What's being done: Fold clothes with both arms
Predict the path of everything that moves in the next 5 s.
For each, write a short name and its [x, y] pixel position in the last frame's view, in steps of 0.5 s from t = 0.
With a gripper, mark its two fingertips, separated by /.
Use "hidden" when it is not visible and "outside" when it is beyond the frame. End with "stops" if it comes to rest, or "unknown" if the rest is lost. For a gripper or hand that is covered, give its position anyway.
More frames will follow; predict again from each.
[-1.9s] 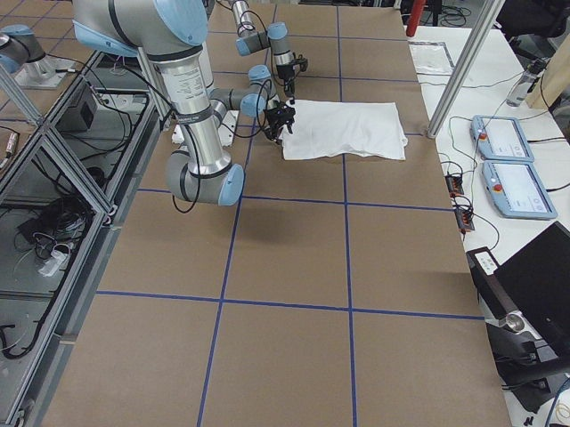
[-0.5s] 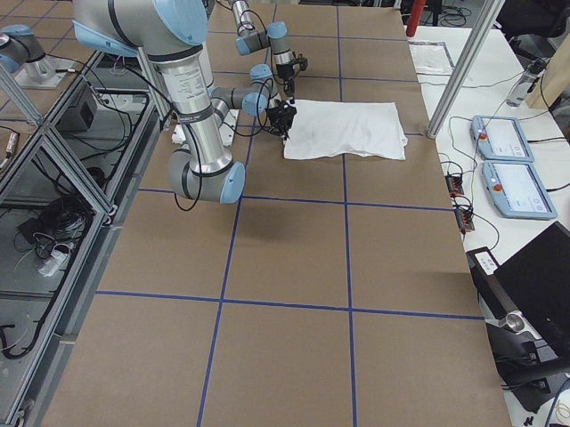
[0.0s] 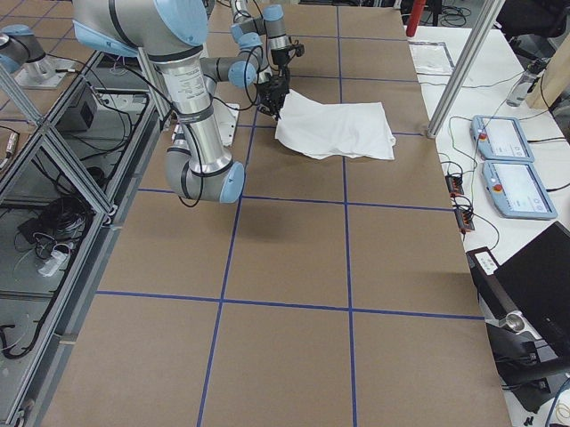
white cloth: [333, 128] [316, 125] [308, 124] [317, 126] [324, 128] [329, 130] stops
robot's left gripper: [288, 95]/[288, 95] [275, 70]/[275, 70] [294, 74]/[293, 74] [321, 82]/[321, 82] [338, 99]/[338, 99] [348, 100]/[348, 101] [360, 82]/[356, 90] [365, 71]/[358, 81] [366, 69]/[359, 79] [367, 67]/[361, 77] [371, 59]/[363, 69]
robot's right gripper: [280, 122]/[279, 122] [266, 98]/[265, 98] [290, 102]/[290, 102] [321, 115]/[320, 116] [328, 125]/[328, 125] [335, 129]/[334, 130] [346, 122]/[337, 132] [349, 115]/[338, 127] [349, 113]/[337, 122] stops

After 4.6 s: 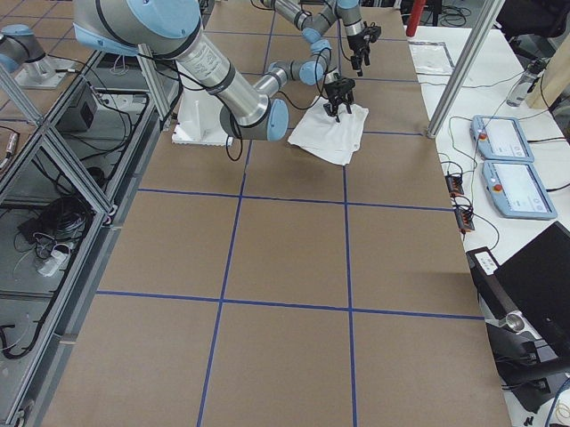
robot's left gripper: [368, 66]/[361, 76] [371, 59]/[363, 68] [371, 58]/[363, 68] [371, 58]/[363, 68] [371, 58]/[363, 68] [367, 54]/[359, 63] [361, 29]/[351, 38] outside/[339, 7] outside outside outside
robot's right gripper: [350, 115]/[339, 123] [350, 118]/[342, 123] [349, 122]/[349, 122] [363, 127]/[363, 127] [369, 125]/[366, 128] [377, 111]/[370, 122] [373, 136]/[373, 152] [348, 205]/[357, 229] [293, 268]/[297, 299] [281, 272]/[282, 304] [284, 268]/[285, 300]

